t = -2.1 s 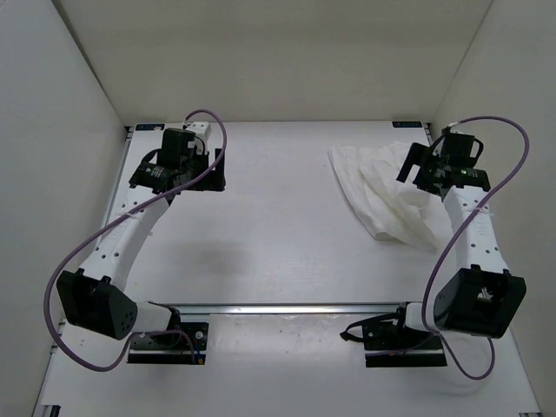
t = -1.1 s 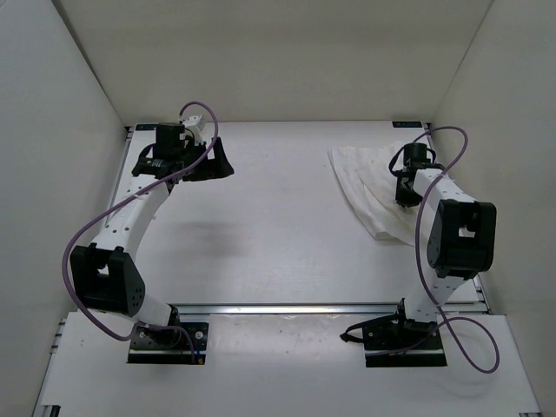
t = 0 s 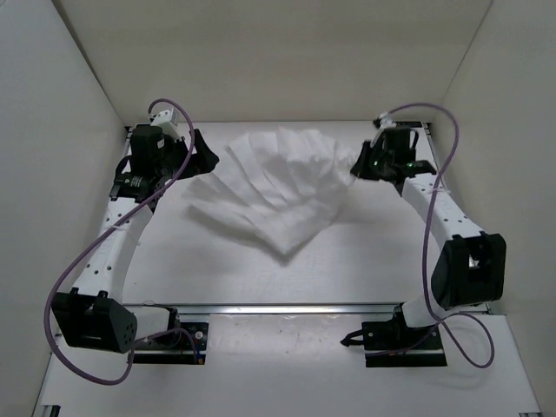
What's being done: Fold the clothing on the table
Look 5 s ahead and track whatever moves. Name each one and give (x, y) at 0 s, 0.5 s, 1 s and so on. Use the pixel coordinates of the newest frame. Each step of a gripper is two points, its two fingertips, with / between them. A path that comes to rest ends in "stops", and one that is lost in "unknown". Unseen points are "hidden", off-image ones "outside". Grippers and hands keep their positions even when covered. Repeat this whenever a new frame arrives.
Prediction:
white pleated skirt: (275, 185) (286, 213) (291, 218) (295, 222) (295, 220) (269, 214) (239, 211) stops
robot's left gripper: (191, 163)/(217, 158) (233, 203)/(256, 203) (268, 252)/(287, 251) (268, 255)/(286, 251) (270, 256)/(287, 253) (267, 255)/(285, 251) (232, 248)/(254, 239) (230, 271)/(246, 260) (236, 267)/(251, 255) (239, 265)/(252, 253) (240, 260)/(240, 260)
robot's right gripper: (350, 171)/(352, 171) (338, 192)/(366, 194) (355, 236)/(381, 237) (357, 244)/(377, 242) (360, 231)/(367, 230) (328, 227)/(329, 226) (303, 221)/(321, 219) (316, 217)/(337, 213) (305, 219)/(320, 214) (303, 223)/(310, 220) (307, 226)/(308, 226)

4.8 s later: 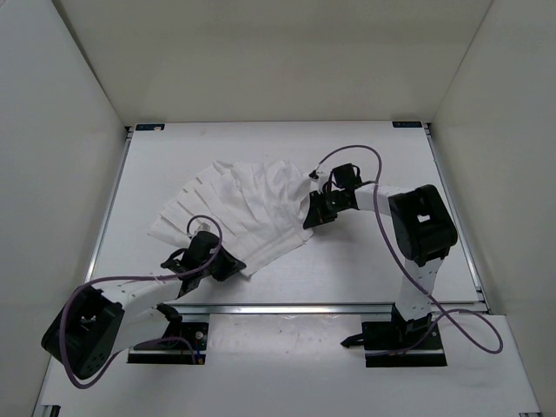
white pleated skirt: (239, 214) (241, 211) (268, 163) (292, 153) (291, 215) (266, 190) (285, 186) (284, 200) (281, 205) (277, 199) (275, 198)
robot's left gripper: (243, 265)/(243, 265) (233, 252)/(233, 252) (243, 207)/(243, 207) (243, 133)/(243, 133) (246, 247)/(246, 247) (242, 203)/(242, 203) (242, 210)/(243, 209) (221, 256)/(245, 250) (247, 260)/(264, 251) (255, 244)/(264, 236) (246, 241)/(246, 241)
robot's right gripper: (304, 227)/(305, 226) (309, 222)/(310, 222) (319, 191)/(320, 191) (346, 126)/(348, 126) (339, 244)/(341, 244) (328, 178)/(330, 178) (334, 202)/(336, 202) (340, 242)/(345, 243) (336, 239)/(337, 239) (330, 237)/(331, 237) (333, 232)/(335, 233)

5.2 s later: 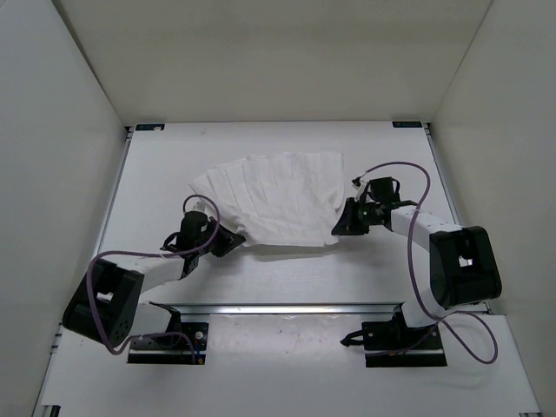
white pleated skirt: (274, 196) (266, 204) (262, 208) (257, 209) (253, 212) (249, 215) (248, 216) (258, 210) (270, 189) (287, 107) (285, 215)
robot's left gripper: (243, 239)/(243, 239) (237, 265)/(247, 257) (240, 268)/(254, 255) (239, 257)/(239, 257) (228, 265)/(228, 265) (224, 269)/(224, 269) (224, 269)/(224, 269) (227, 258)/(227, 258) (239, 228)/(239, 228) (241, 118)/(241, 118) (238, 244)/(238, 244)
robot's right gripper: (333, 232)/(335, 232) (331, 228)/(332, 228) (323, 234)/(324, 234) (321, 235)/(322, 235) (311, 231)/(331, 234) (307, 246)/(321, 246) (305, 251)/(309, 251) (315, 235)/(316, 235) (323, 215)/(325, 215) (344, 100)/(346, 100) (332, 248)/(334, 248)

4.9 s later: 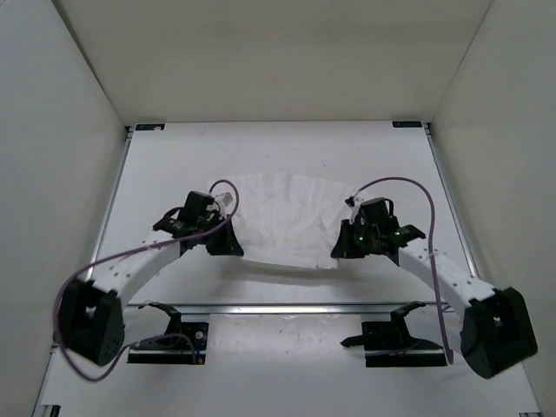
white pleated skirt: (286, 218) (276, 193) (271, 182) (275, 193) (279, 205) (281, 208) (281, 208) (279, 180) (293, 129) (281, 204) (269, 203)
robot's left gripper: (241, 250)/(241, 250) (240, 209)/(240, 209) (241, 126)/(241, 126) (243, 222)/(243, 222) (246, 248)/(246, 248) (247, 248)/(247, 248) (247, 249)/(247, 249) (249, 230)/(249, 230) (238, 96)/(238, 96) (243, 241)/(243, 241) (232, 206)/(234, 204)
robot's right gripper: (333, 253)/(335, 252) (331, 190)/(332, 190) (336, 121)/(338, 121) (336, 210)/(337, 210) (330, 237)/(336, 240) (326, 250)/(337, 253) (324, 259)/(333, 261) (336, 227)/(337, 227) (351, 101)/(353, 101) (333, 237)/(335, 237) (327, 183)/(333, 184)

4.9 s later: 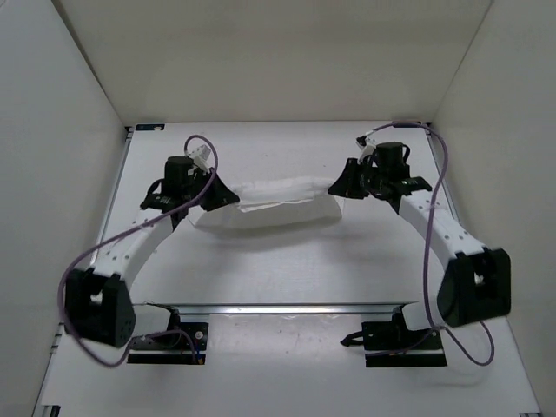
white pleated skirt: (271, 204) (261, 199) (257, 197) (257, 197) (257, 197) (258, 196) (259, 192) (272, 134) (283, 223) (287, 228) (297, 211)
robot's left gripper: (236, 198)/(236, 198) (215, 189)/(234, 176) (234, 193)/(234, 193) (223, 209)/(235, 201) (226, 179)/(241, 175) (222, 192)/(230, 190) (226, 187)/(226, 187) (215, 122)/(215, 122) (232, 248)/(232, 248) (235, 224)/(235, 224) (252, 184)/(252, 184)
robot's right gripper: (330, 191)/(332, 191) (314, 159)/(330, 161) (301, 180)/(304, 180) (295, 178)/(304, 179) (289, 153)/(308, 152) (283, 168)/(297, 165) (292, 161)/(293, 161) (325, 114)/(327, 114) (333, 249)/(334, 249) (337, 229)/(339, 229) (340, 212)/(342, 212)

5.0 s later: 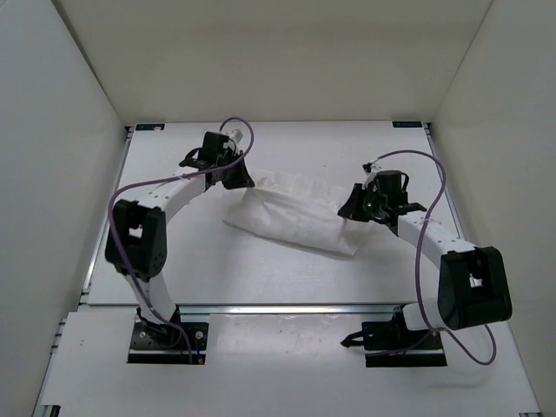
white pleated skirt: (296, 212) (308, 186) (313, 179) (299, 148) (292, 210) (290, 211) (289, 214) (295, 213) (301, 213) (305, 212) (309, 211)
robot's left gripper: (252, 184)/(252, 184) (261, 149)/(261, 149) (247, 161)/(247, 161) (248, 113)/(248, 113) (239, 205)/(239, 205) (234, 194)/(250, 189) (249, 174)/(249, 174) (249, 217)/(249, 217) (248, 215)/(248, 215) (269, 192)/(269, 192) (262, 220)/(262, 220)
robot's right gripper: (340, 212)/(342, 212) (343, 189)/(345, 189) (343, 179)/(344, 180) (354, 134)/(356, 134) (339, 215)/(341, 215) (335, 202)/(351, 205) (349, 193)/(350, 193) (314, 228)/(315, 228) (337, 209)/(348, 212) (355, 217)/(381, 224) (353, 223)/(379, 229)

